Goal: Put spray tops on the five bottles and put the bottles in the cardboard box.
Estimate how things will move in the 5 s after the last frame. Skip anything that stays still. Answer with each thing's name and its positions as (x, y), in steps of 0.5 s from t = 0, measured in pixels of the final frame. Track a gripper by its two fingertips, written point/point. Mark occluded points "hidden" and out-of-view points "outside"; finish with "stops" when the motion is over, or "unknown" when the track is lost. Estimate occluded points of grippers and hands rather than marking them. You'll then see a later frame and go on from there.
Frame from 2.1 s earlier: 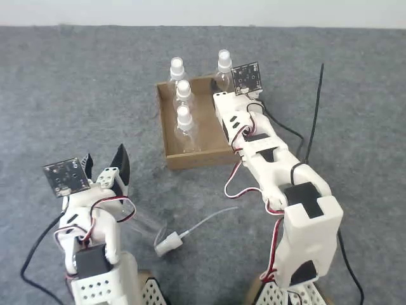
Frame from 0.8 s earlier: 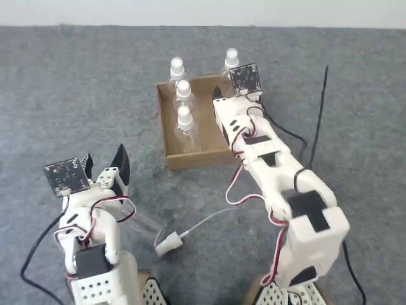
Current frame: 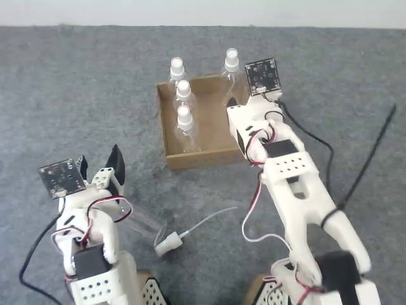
clear uncapped bottle: (138, 219) (138, 219) (138, 219) (138, 219) (138, 219) (137, 220) (135, 222) (133, 225) (131, 225) stops
left gripper: (83, 154)/(116, 144) (62, 157)/(95, 142) (46, 163)/(76, 143) (39, 164)/(68, 143) (39, 164)/(68, 143) (39, 164)/(68, 143) (39, 164)/(68, 143) (39, 164)/(68, 143) (29, 169)/(57, 145) (20, 174)/(47, 148) (16, 176)/(42, 150)
right gripper: (232, 97)/(263, 91) (242, 116)/(275, 109) (219, 152)/(249, 137) (174, 186)/(198, 163) (143, 209)/(163, 182) (141, 219)/(160, 191) (146, 226)/(164, 195) (150, 233)/(167, 199) (154, 232)/(171, 188) (159, 231)/(174, 178) (147, 235)/(155, 183)

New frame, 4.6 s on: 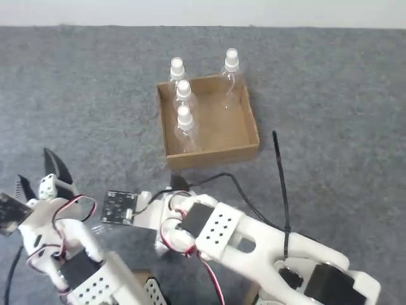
clear uncapped bottle: (128, 225) (128, 225) (130, 224) (140, 226) (154, 215) (173, 208) (207, 201) (252, 186) (289, 184) (296, 196) hidden
white spray top with tube: (187, 233) (187, 233) (187, 233) (189, 238) (191, 241) stops
right gripper: (160, 231)/(174, 176) (143, 236)/(150, 184) (143, 236)/(144, 210) (152, 238)/(154, 212) (165, 227)/(168, 202) (183, 222)/(188, 197) (223, 215)/(230, 192) (264, 210)/(278, 189) (294, 209)/(313, 192) (294, 211)/(314, 194) (290, 208)/(310, 191)

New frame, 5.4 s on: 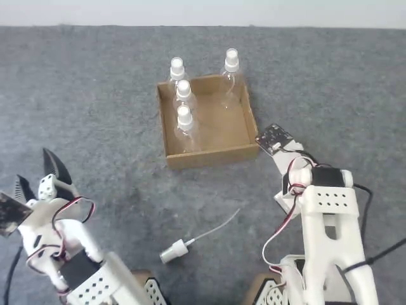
left gripper: (16, 175)/(43, 148) (16, 175)/(43, 148) (16, 175)/(43, 148) (16, 175)/(43, 148) (16, 175)/(43, 148) (45, 164)/(75, 144) (73, 160)/(105, 147) (100, 166)/(133, 162) (121, 172)/(155, 173) (125, 174)/(158, 178) (144, 180)/(174, 191)
right gripper: (286, 205)/(306, 189) (281, 199)/(301, 183) (279, 199)/(298, 182) (271, 203)/(291, 187) (253, 205)/(275, 190) (265, 198)/(289, 188) (273, 193)/(298, 186) (274, 192)/(299, 186) (275, 192)/(301, 186) (278, 191)/(303, 187) (279, 191)/(304, 187)

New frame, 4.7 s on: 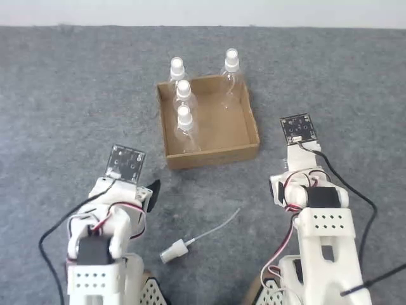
clear uncapped bottle: (294, 182) (294, 182) (304, 177) stops
white spray top with tube: (191, 241) (191, 241) (191, 241) (188, 234) (186, 228) (184, 226) (173, 214) (166, 210) (166, 210) hidden hidden
left gripper: (127, 175)/(159, 180) (156, 184)/(183, 199) (184, 212)/(202, 235) (182, 216)/(195, 234) (180, 220)/(189, 233) (180, 222)/(185, 231) (169, 210)/(175, 217) (163, 206)/(169, 212) (161, 205)/(168, 211) (148, 197)/(155, 201) (117, 182)/(125, 184)
right gripper: (279, 191)/(304, 187) (279, 191)/(304, 187) (290, 186)/(316, 183) stops

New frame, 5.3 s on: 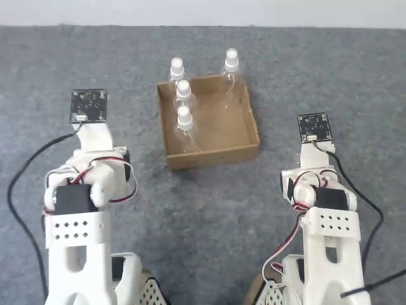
white spray top with tube: hidden (96, 167) (89, 169) (72, 173) (69, 173) stops
left gripper: (101, 173)/(109, 173) (95, 171)/(103, 169) (84, 170)/(92, 166) (61, 175)/(80, 160) (49, 174)/(73, 166) (43, 176)/(64, 190) (42, 176)/(61, 197) (43, 176)/(62, 198) (45, 175)/(63, 198) (49, 174)/(65, 197) (63, 170)/(78, 192)

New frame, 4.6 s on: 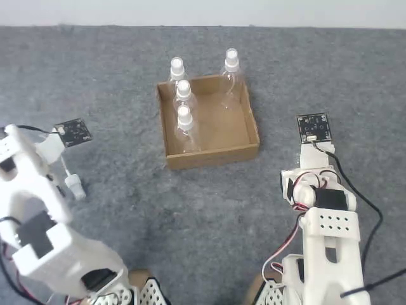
white spray top with tube: (67, 172) (67, 173) (62, 176) (68, 172) (74, 167) (79, 166) (84, 164) (95, 163) (101, 163) (104, 162) (109, 160)
left gripper: (49, 174)/(65, 197) (66, 169)/(81, 191) (56, 174)/(69, 194) (65, 171)/(78, 192) (74, 168)/(87, 190) (82, 164)/(95, 186) (91, 160)/(104, 182) (95, 159)/(105, 177) (95, 158)/(105, 174) (98, 149)/(112, 169) (111, 144)/(126, 165)

